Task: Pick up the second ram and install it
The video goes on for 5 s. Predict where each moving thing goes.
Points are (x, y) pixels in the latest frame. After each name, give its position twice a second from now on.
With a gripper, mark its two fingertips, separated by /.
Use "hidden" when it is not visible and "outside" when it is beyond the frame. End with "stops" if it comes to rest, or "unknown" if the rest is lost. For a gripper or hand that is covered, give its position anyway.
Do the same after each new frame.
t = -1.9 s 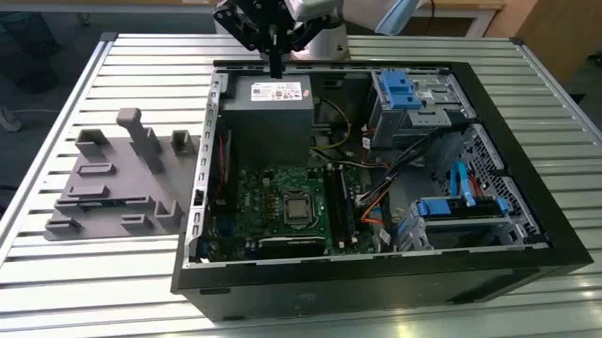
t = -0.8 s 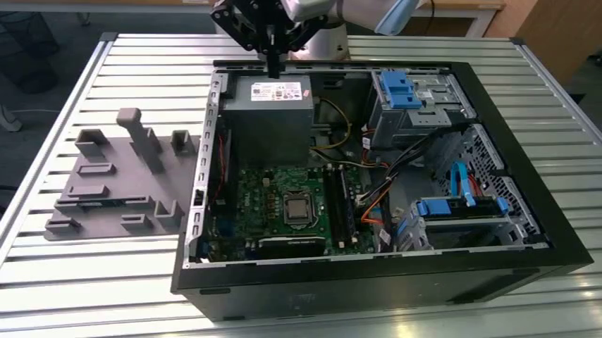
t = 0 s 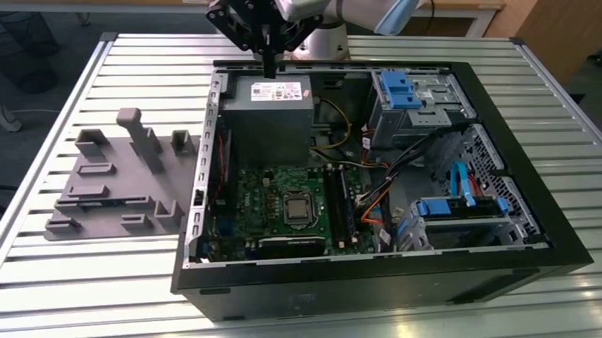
gripper: (272, 81)/(271, 81) (269, 81)/(269, 81) (267, 81)/(266, 81) (264, 81)/(264, 81) (261, 81)/(261, 81) (259, 81)/(258, 81) (256, 81)/(256, 81) (254, 81)/(254, 81) (252, 81)/(252, 81) stops

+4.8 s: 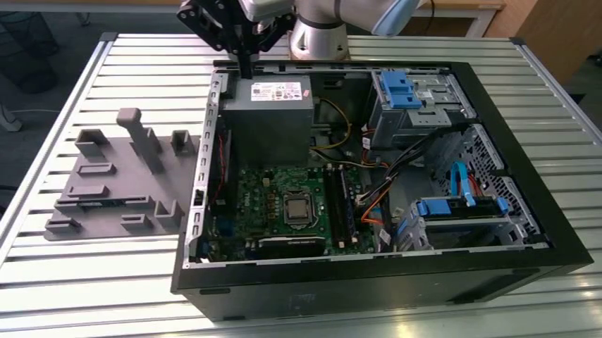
gripper: (249, 81)/(249, 81) (247, 81)/(247, 81) (246, 82)/(245, 81) (244, 82)/(244, 82) (242, 82)/(242, 82) (240, 82)/(240, 82) (239, 82)/(238, 82) (237, 82)/(236, 82) (235, 82)/(235, 82) stops

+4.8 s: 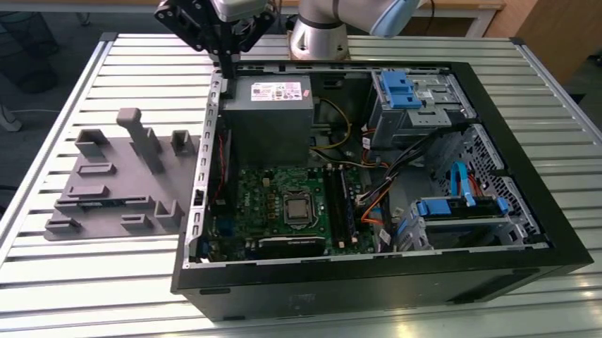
gripper: (232, 82)/(232, 82) (230, 82)/(230, 82) (229, 82)/(228, 82) (227, 82)/(227, 82) (226, 82)/(225, 82) (224, 82)/(224, 82) (223, 82)/(223, 82) (221, 82)/(221, 82) stops

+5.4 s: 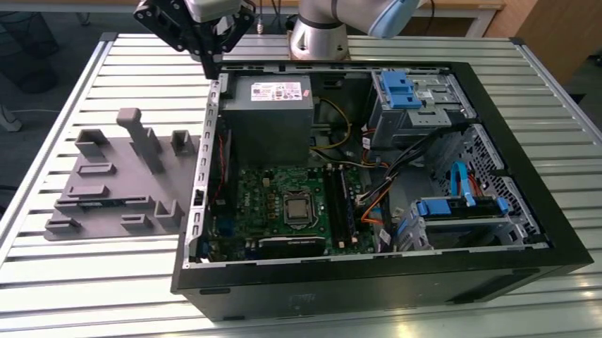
gripper: (216, 82)/(215, 82) (214, 82)/(214, 82) (213, 82)/(213, 82) (211, 82)/(211, 82) (209, 82)/(209, 82) (207, 82)/(207, 82) (204, 82)/(204, 82) (200, 82)/(199, 82) (198, 82)/(198, 82) stops

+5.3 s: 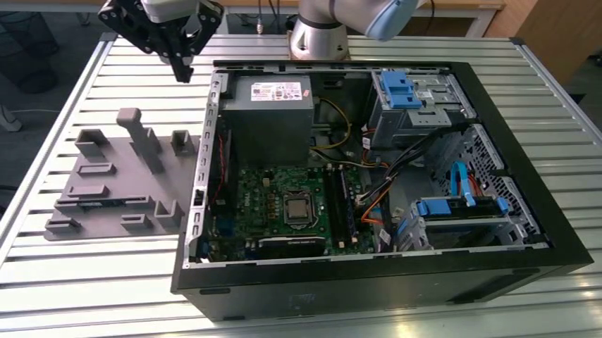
gripper: (188, 85)/(187, 85) (181, 85)/(181, 85) (177, 85)/(177, 85) (172, 85)/(171, 85) (166, 85)/(165, 85) (159, 85)/(159, 85) (153, 86)/(153, 86) (148, 86)/(148, 86) (144, 86)/(143, 86) (139, 86)/(139, 86) (135, 86)/(135, 86)

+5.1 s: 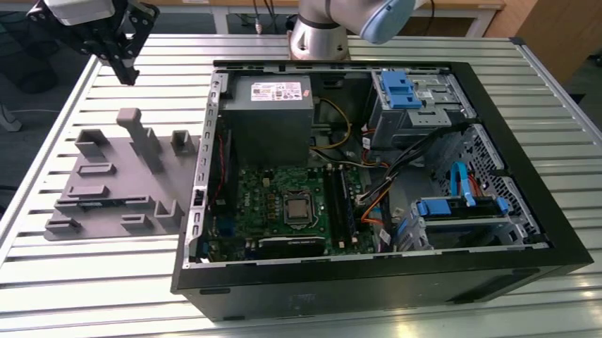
gripper: (135, 86)/(134, 86) (131, 87)/(130, 86) (127, 87)/(127, 87) (124, 87)/(123, 87) (120, 87)/(120, 87) (117, 87)/(117, 87) (114, 87)/(114, 87) (111, 87)/(111, 87) (108, 88)/(108, 88) stops

